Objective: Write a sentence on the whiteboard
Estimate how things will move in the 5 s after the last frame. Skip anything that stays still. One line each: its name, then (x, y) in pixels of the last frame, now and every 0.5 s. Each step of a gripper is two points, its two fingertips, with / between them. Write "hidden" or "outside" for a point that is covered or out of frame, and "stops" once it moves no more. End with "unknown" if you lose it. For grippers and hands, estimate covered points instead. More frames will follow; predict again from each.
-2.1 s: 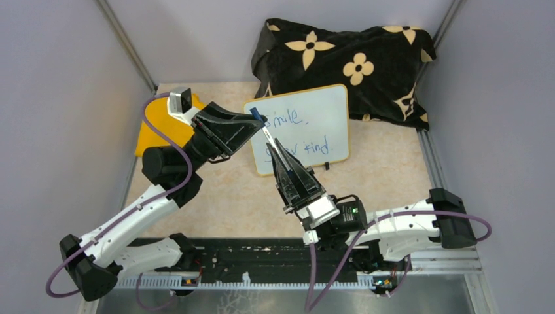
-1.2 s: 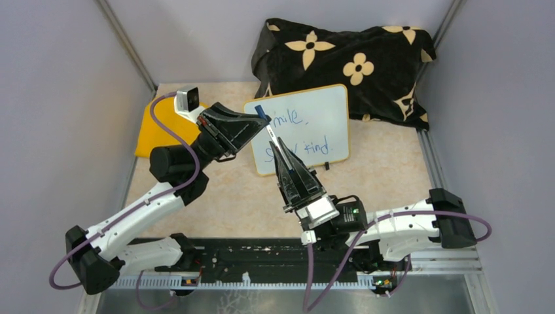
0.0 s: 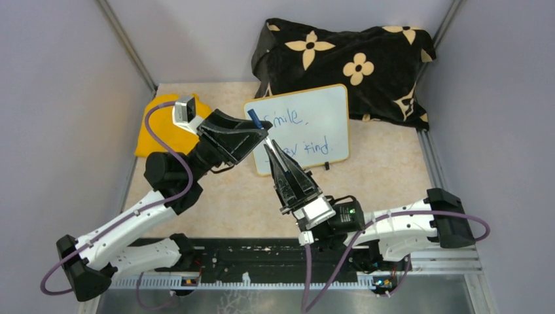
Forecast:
white marker with blue cap: (268, 141) (265, 141) (259, 141) (256, 134) (251, 150) (256, 162) (259, 171) (265, 178) (268, 179) stops
robot's left gripper: (270, 122)/(267, 129) (262, 128)/(262, 128) (257, 129)/(257, 129) (254, 123)/(254, 123) (252, 142)/(252, 142) (260, 155)/(260, 155) (266, 159)/(270, 170) (264, 156)/(268, 164) (271, 161)/(271, 161) (266, 162)/(273, 175) (272, 170)/(276, 177)
robot's right gripper: (268, 143)/(271, 142) (265, 144)/(268, 142) (252, 151)/(263, 142) (249, 162)/(269, 138) (260, 161)/(272, 146) (253, 169)/(257, 163) (255, 181)/(256, 179) (262, 187)/(263, 185) (263, 185)/(264, 184) stops

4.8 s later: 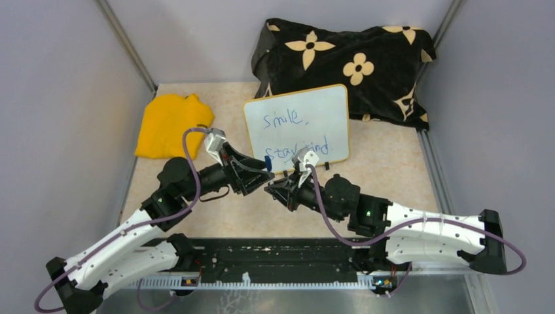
white marker with blue cap: (271, 178) (271, 176) (254, 164) (222, 170) (227, 178) (230, 181) stops
robot's left gripper: (268, 164)/(274, 174) (275, 175)/(275, 175) (257, 162)/(257, 162) (223, 166)/(223, 166) (228, 176)/(228, 176) (231, 177)/(231, 177) (232, 180)/(233, 180) (231, 181)/(235, 181) (230, 180)/(237, 180) (229, 180)/(239, 179) (220, 166)/(240, 165)
robot's right gripper: (267, 184)/(268, 183) (267, 184)/(268, 183) (272, 187)/(289, 173) (299, 186)/(317, 180) (298, 189)/(316, 182) (296, 189)/(314, 181) (297, 187)/(315, 179) (302, 184)/(320, 178) (303, 183)/(321, 177) (303, 183)/(321, 176) (309, 169)/(328, 162)

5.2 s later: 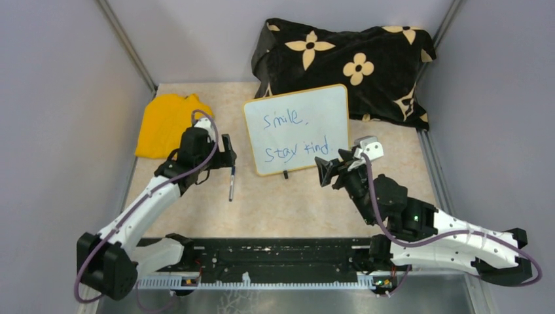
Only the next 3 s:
robot's left gripper: (213, 157)/(235, 155) (214, 150)/(235, 146) (218, 156)/(237, 145) (219, 133)/(241, 134) (197, 74)/(220, 68) (203, 45)/(227, 37) (198, 31)/(224, 28)
robot's right gripper: (317, 156)/(338, 149) (310, 151)/(341, 148) (293, 156)/(324, 155) (314, 139)/(344, 143) (348, 99)/(383, 107) (313, 96)/(352, 99) (366, 78)/(401, 89)

